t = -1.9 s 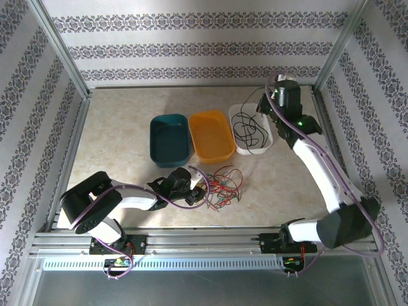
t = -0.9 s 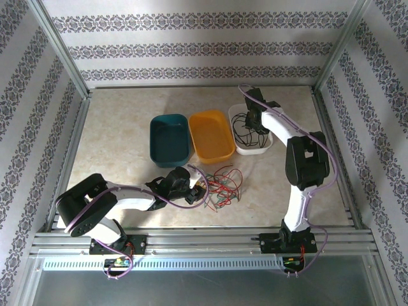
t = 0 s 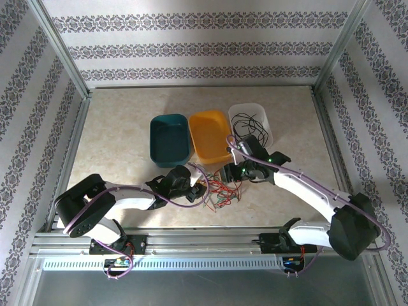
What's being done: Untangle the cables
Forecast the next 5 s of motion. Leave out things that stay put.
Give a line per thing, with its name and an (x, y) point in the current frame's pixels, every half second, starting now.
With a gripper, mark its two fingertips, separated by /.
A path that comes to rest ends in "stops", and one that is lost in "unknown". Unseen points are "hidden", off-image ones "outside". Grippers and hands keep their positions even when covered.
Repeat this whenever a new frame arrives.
red cable: (224, 187) (224, 187) (225, 177) (230, 160) (234, 161) (239, 157) (245, 152) (249, 148) (250, 145) (250, 148) (248, 159)
red cable: (223, 189) (223, 189) (225, 183) (227, 176) (224, 177) (226, 176) (228, 176) (231, 176) (241, 178) (245, 178) (245, 178)
green cable: (224, 194) (224, 194) (224, 188) (228, 182) (226, 185) (227, 186) (228, 187) (235, 187) (264, 184) (279, 182) (279, 182)
green cable: (218, 190) (218, 190) (219, 187) (222, 183) (221, 186) (222, 187) stops
green cable: (221, 193) (221, 193) (221, 188) (225, 184) (224, 188) (225, 189) (226, 189) stops
robot's left gripper: (200, 181)/(205, 186) (201, 180)/(206, 184) (203, 182)/(207, 186) (204, 184)/(204, 184) (202, 174)/(207, 178) (224, 167)/(229, 175) (231, 173)/(231, 173) (211, 183)/(211, 183) (209, 182)/(210, 184) (221, 168)/(225, 173) (225, 170)/(225, 170)
robot's right gripper: (222, 175)/(231, 173) (218, 188)/(223, 187) (223, 171)/(224, 171) (242, 150)/(243, 150) (243, 152)/(243, 152) (237, 152)/(237, 152) (240, 147)/(240, 147) (281, 136)/(281, 136) (281, 133)/(281, 133) (255, 145)/(255, 145) (249, 154)/(249, 154)

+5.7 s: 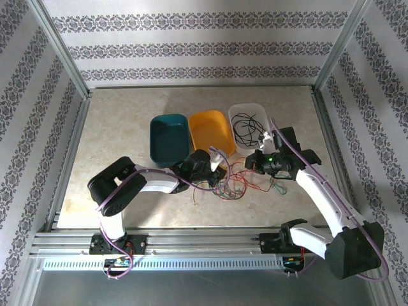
red cable: (244, 174) (239, 154) (235, 134) (219, 136) (211, 140) stops
red cable: (245, 178) (245, 178) (245, 178) (245, 178) (245, 178) (245, 178) (245, 178) (243, 178) (242, 181) (240, 184) (244, 169)
green cable: (279, 182) (279, 182) (279, 182) (279, 182) (279, 182) (279, 182) (279, 182) (278, 183) (274, 186) (271, 188) (263, 191)
robot's left gripper: (225, 170)/(225, 170) (224, 168)/(226, 170) (191, 138)/(203, 140) (155, 142)/(168, 140) (173, 144)/(185, 146) (209, 154)/(218, 160) (214, 155)/(223, 161) (214, 159)/(223, 165) (214, 160)/(223, 167) stops
robot's right gripper: (244, 165)/(244, 165) (250, 137)/(250, 137) (241, 124)/(241, 124) (221, 118)/(221, 118) (224, 118)/(235, 120) (243, 161)/(257, 163) (244, 168)/(259, 170) (248, 164)/(250, 164) (234, 183)/(246, 183) (235, 188)/(236, 188) (243, 161)/(243, 161)

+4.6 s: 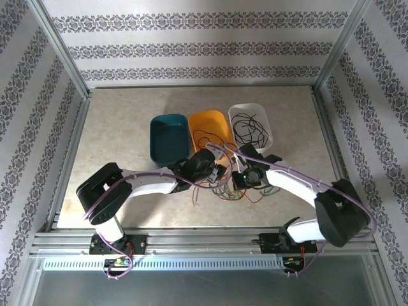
red cable: (240, 184) (244, 165) (248, 149) (243, 134) (219, 119) (213, 130) stops
green cable: (270, 189) (261, 192) stops
green cable: (225, 187) (232, 183) (232, 181) (232, 181) (232, 181) (232, 181) (232, 181) (232, 181) (232, 181) (231, 180) (228, 181)
robot's left gripper: (214, 160)/(223, 167) (214, 163)/(223, 170) (215, 169)/(223, 175) (183, 145)/(195, 147) (156, 147)/(169, 145) (157, 148)/(170, 147) (163, 149)/(176, 149) (187, 157)/(198, 161) (194, 166)/(204, 171) (196, 170)/(196, 170) (203, 147)/(203, 147)
robot's right gripper: (236, 184)/(236, 184) (246, 155)/(246, 155) (255, 140)/(255, 140) (244, 124)/(244, 124) (220, 107)/(220, 107) (206, 125)/(206, 125) (208, 120)/(216, 124) (227, 153)/(237, 154) (231, 157)/(241, 158) (234, 159)/(239, 160) (232, 164)/(240, 165)

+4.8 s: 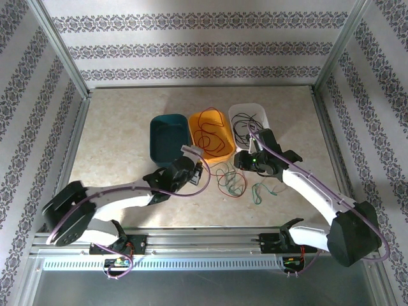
red cable: (228, 182) (222, 180) (219, 175) (219, 164) (223, 153) (228, 143) (232, 133) (225, 121) (212, 105) (214, 104) (218, 114)
green cable: (231, 180) (222, 183) (218, 184) (218, 183) (219, 183) stops
green cable: (233, 185) (224, 185) (219, 185) (219, 184) (220, 184) (223, 185) stops
robot's left gripper: (199, 162)/(199, 162) (209, 151)/(209, 151) (215, 144)/(215, 144) (220, 130)/(220, 130) (227, 117)/(227, 117) (233, 101)/(233, 101) (232, 105)/(232, 105) (218, 88)/(218, 88) (194, 61)/(194, 61) (205, 55)/(205, 55) (199, 61)/(199, 61)
robot's right gripper: (236, 161)/(240, 162) (226, 168)/(235, 169) (234, 158)/(246, 159) (242, 153)/(253, 155) (243, 156)/(255, 159) (242, 160)/(253, 162) (225, 182)/(235, 182) (228, 188)/(239, 188) (232, 188)/(245, 188) (231, 163)/(251, 164) (238, 158)/(257, 160)

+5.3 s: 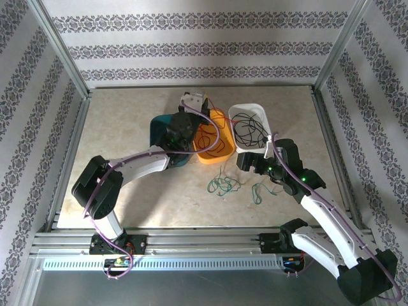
red cable: (219, 122) (211, 128) (207, 132) (210, 133) (212, 134) (209, 134) (208, 134) (208, 134) (209, 134) (210, 134) (212, 136)
robot's left gripper: (202, 94)/(202, 94) (185, 111)/(185, 111) (188, 111)/(188, 111) (209, 110)/(209, 110) (202, 110)/(216, 114) (203, 103)/(222, 108) (163, 131)/(183, 129) (141, 134)/(161, 128) (141, 136)/(162, 130) stops
robot's right gripper: (239, 157)/(259, 159) (242, 156)/(262, 159) (242, 156)/(263, 159) (243, 158)/(263, 161) (244, 160)/(265, 163) (243, 161)/(264, 163) (218, 160)/(233, 157) (198, 130)/(209, 130) (197, 131)/(207, 131) (205, 132)/(205, 132) (210, 135)/(210, 135)

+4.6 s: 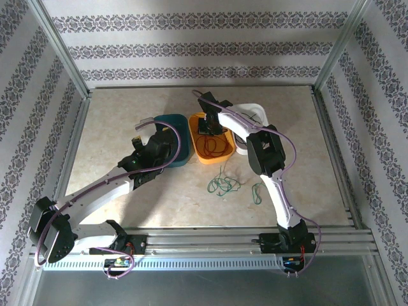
green cable: (221, 184) (221, 184) (221, 184) (221, 184) (221, 184) (225, 166) (227, 158) (228, 165) (228, 171) (224, 167) (206, 165)
green cable: (224, 185) (224, 185) (224, 185) (224, 185) (224, 185) (227, 168) (229, 159) (229, 166) (231, 173) (240, 179) (229, 175)
robot's left gripper: (143, 136)/(163, 131) (145, 135)/(166, 131) (161, 134)/(181, 135) (219, 174)/(230, 190) (238, 185)/(242, 197) (235, 175)/(235, 175) (231, 152)/(231, 152) (231, 159)/(231, 159) (231, 160)/(231, 160) (206, 151)/(206, 151) (202, 145)/(202, 145)
robot's right gripper: (206, 134)/(206, 134) (210, 135)/(210, 135) (206, 125)/(216, 127) (242, 129)/(252, 133) (262, 137)/(271, 143) (258, 145)/(267, 150) (239, 159)/(248, 162) (235, 161)/(244, 163) (231, 170)/(232, 170) (241, 176)/(241, 176) (240, 177)/(251, 181)

